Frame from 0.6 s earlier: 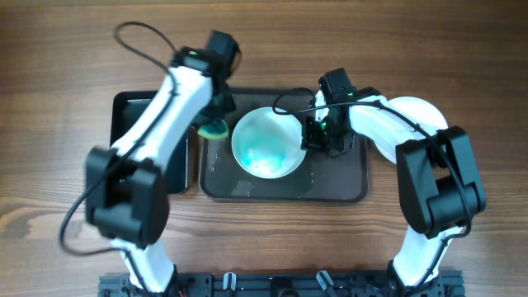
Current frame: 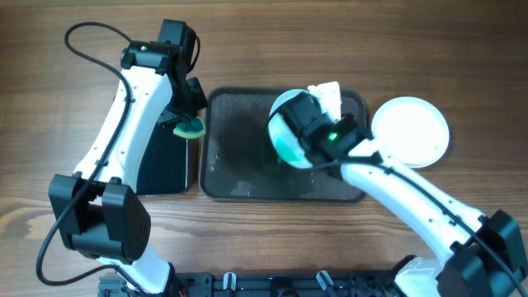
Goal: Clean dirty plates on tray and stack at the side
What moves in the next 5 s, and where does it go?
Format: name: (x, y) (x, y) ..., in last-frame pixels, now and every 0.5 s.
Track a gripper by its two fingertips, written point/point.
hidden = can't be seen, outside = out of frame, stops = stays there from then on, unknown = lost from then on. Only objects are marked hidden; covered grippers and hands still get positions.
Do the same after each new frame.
white plate: (300, 129) (298, 130) (295, 131) (348, 116) (411, 130) stops
green and yellow sponge: (190, 127) (190, 127) (190, 127) (190, 127) (183, 128) (155, 133) (153, 144) stops
robot's left gripper: (187, 116)/(187, 116) (187, 116)/(187, 116) (187, 116)/(187, 116) (187, 117)/(187, 116) (187, 117)/(187, 117) (142, 121)/(142, 121) (131, 146)/(163, 137) (106, 112)/(149, 99) stops
robot's right gripper: (336, 124)/(337, 124) (341, 101)/(341, 101) (325, 117)/(325, 117) (392, 119)/(392, 119) (446, 151)/(448, 153) (382, 103)/(415, 119) (355, 108)/(389, 116) (372, 105)/(412, 111) (400, 133)/(450, 130) (387, 136)/(440, 121) (362, 160)/(404, 148)

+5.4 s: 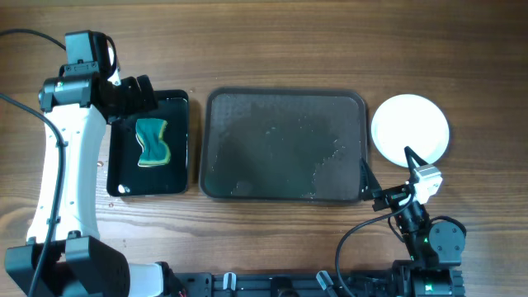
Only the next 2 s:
robot's left gripper: (106, 112)/(149, 99) (97, 100)/(142, 86) (109, 124)/(157, 117) (134, 154)/(177, 152) (136, 159)/(178, 156)

